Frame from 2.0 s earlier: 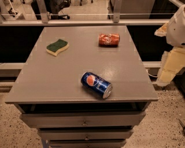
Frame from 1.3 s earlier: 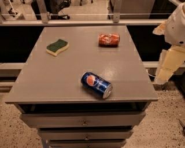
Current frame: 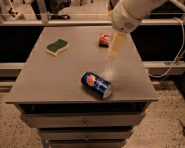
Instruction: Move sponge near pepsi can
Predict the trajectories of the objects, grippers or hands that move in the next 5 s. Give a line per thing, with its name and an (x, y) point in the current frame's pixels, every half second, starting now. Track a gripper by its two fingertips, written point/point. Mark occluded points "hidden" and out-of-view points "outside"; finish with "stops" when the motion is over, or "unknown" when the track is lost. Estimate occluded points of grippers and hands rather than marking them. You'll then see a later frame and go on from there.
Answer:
green and yellow sponge: (58, 47) (58, 47) (58, 47) (58, 47) (58, 47) (58, 47) (58, 47) (60, 45) (66, 39) (74, 37) (82, 40)
robot gripper: (111, 57)/(106, 17) (85, 51)/(87, 16) (66, 49)/(74, 20) (55, 50)/(66, 26) (51, 54)/(63, 31) (51, 55)/(62, 34) (53, 53)/(60, 39) (56, 51)/(63, 37) (63, 47)/(70, 30) (72, 45)/(77, 28) (81, 49)/(84, 29)

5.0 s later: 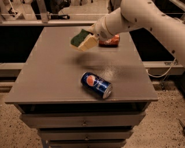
green and yellow sponge: (82, 40) (94, 48) (102, 52) (109, 55) (112, 58) (113, 60) (111, 61) (108, 62) (105, 64) (103, 65) (103, 67)
robot gripper: (81, 49)/(84, 29) (93, 57)/(96, 37) (103, 62)/(103, 41) (112, 65)/(108, 43) (119, 68)/(110, 46) (121, 69)/(108, 48) (120, 70)/(105, 49) (118, 72)/(102, 50) (115, 74)/(99, 52) (114, 75)/(97, 53) (115, 75)/(96, 51)

